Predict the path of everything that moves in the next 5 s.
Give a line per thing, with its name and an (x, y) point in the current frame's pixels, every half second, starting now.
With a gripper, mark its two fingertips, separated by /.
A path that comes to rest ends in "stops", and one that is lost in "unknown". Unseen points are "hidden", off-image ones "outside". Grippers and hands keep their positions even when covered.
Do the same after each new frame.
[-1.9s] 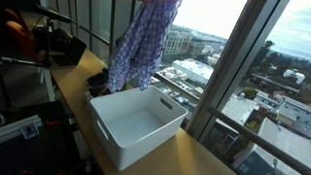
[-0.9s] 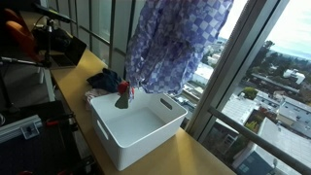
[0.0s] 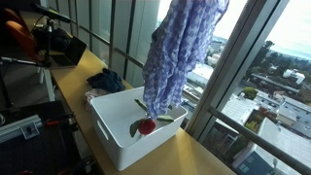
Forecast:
purple checkered shirt: (179, 49) (182, 59) (163, 70) (154, 89) (140, 111) (139, 120) (140, 122) stops
magenta cloth: hidden (166, 1) (165, 13) (160, 44) (136, 81) (127, 106) (124, 117) stops
red and green plush toy: (147, 124) (150, 127) (150, 128) (152, 128) stops
gripper: outside outside outside (173, 33)/(173, 33) (148, 56)/(144, 53) (143, 49)/(131, 42) (122, 44)/(109, 38) (115, 56)/(102, 51) (116, 70)/(105, 66) (116, 82)/(106, 78) (119, 91)/(109, 88)

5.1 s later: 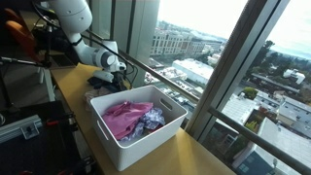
purple checkered shirt: (140, 122) (141, 123) (142, 124) (142, 124) (142, 124) (142, 124) (142, 124) (142, 125) (141, 128) (140, 129) hidden
magenta cloth: (124, 117) (125, 118) (126, 120) (126, 120) (126, 120) (126, 120) (125, 121) (125, 121) (124, 123) (123, 123) hidden
dark teal garment: (106, 84) (107, 85) (107, 84) (108, 77) (114, 57) (133, 44) (152, 31) (164, 28) (163, 48) (156, 73) (141, 105)
pale pink garment: (96, 97) (95, 98) (94, 100) (96, 92) (100, 72) (120, 51) (140, 31) (151, 27) (144, 58) (135, 89) (125, 122)
light grey garment: hidden hidden hidden (111, 93) (112, 86) (128, 78) (144, 71) (154, 74) (152, 98) (151, 116) (152, 126)
gripper: (119, 93)/(109, 89) (116, 97)/(111, 94) (112, 94)/(110, 93) (108, 77)/(106, 76) (114, 54)/(111, 52) (133, 19)/(130, 18) outside outside (174, 21)/(170, 19) (154, 60)/(151, 57) (146, 79)/(140, 72)

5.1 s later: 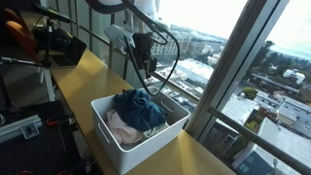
brown plush animal: hidden hidden hidden hidden hidden hidden hidden hidden hidden (106, 90) (112, 91)
gripper: (148, 78)/(140, 70) (146, 54)/(133, 46) (125, 55)/(112, 50) (116, 72)/(104, 69) (124, 82)/(113, 80) (134, 97)/(123, 95) (132, 102)/(121, 99) (128, 104)/(118, 101) (119, 104)/(114, 102) (107, 95)/(107, 95) (115, 71)/(115, 71)

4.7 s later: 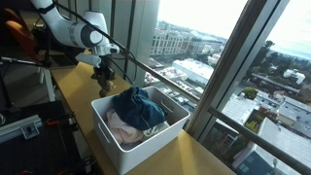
brown plush animal: (104, 83) (118, 99) (132, 114) (138, 118) (139, 115) stops
gripper: (107, 84)/(107, 84) (130, 67)/(130, 67) (146, 94)/(146, 94) (146, 119)/(142, 116) (159, 70)/(147, 66) (136, 60)/(124, 57) (125, 74)/(114, 70) (129, 86)/(119, 82) (131, 99)/(122, 94) (128, 103)/(123, 100) (126, 94)/(125, 93)

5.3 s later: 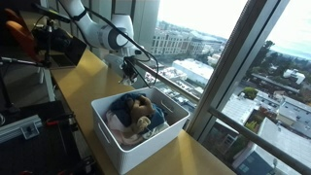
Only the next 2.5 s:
brown plush animal: (139, 114) (139, 114) (136, 119) (134, 125) (133, 119) (134, 115)
small white cloth: (126, 81) (150, 90) (148, 113) (145, 137) (140, 133) (137, 136)
gripper: (132, 83)/(131, 83) (159, 88)/(158, 87) (146, 136)/(145, 135) (143, 147)/(138, 140) (163, 125)/(151, 114) (166, 95)/(153, 86)

